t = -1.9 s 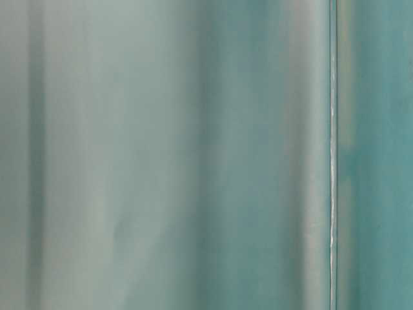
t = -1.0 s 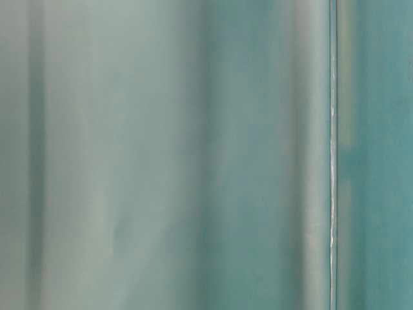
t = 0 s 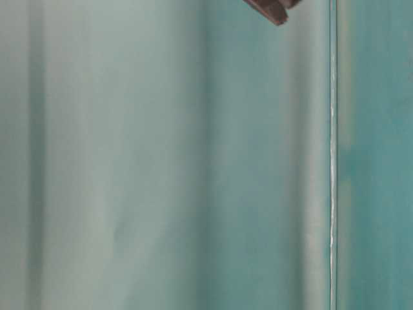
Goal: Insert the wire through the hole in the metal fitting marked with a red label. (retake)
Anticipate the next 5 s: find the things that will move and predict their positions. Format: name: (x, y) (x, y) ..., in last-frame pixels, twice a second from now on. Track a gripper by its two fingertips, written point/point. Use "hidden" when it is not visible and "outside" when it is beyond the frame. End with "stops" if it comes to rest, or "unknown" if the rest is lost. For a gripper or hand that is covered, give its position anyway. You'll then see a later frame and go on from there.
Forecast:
right gripper: (281, 23)/(292, 6) (329, 37)/(351, 16) (370, 49)/(399, 29) (401, 65)/(412, 43) (412, 79)/(412, 55) (412, 88)/(412, 64) (412, 91)/(412, 71) (412, 86)/(412, 77) (412, 91)/(412, 87) (365, 90)/(369, 86) (330, 82)/(337, 77)
left gripper: outside (321, 303)/(342, 309) (339, 293)/(361, 308) (346, 290)/(369, 308) (348, 289)/(371, 308) (348, 289)/(371, 308) (349, 289)/(372, 308) (349, 289)/(372, 308) (348, 289)/(371, 308) (330, 282)/(354, 300) (320, 282)/(341, 301)

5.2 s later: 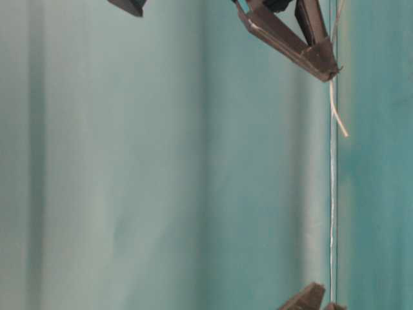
thin white wire: (334, 67) (358, 63) hidden hidden hidden hidden hidden hidden hidden hidden hidden
right gripper: (328, 79)/(335, 74) (354, 61)/(362, 55) (391, 44)/(394, 39) (412, 34)/(412, 29) outside outside outside outside outside outside outside
left gripper: (320, 286)/(339, 305) (370, 295)/(389, 309) (397, 267)/(404, 287) (412, 251)/(412, 273) outside outside outside outside outside outside outside

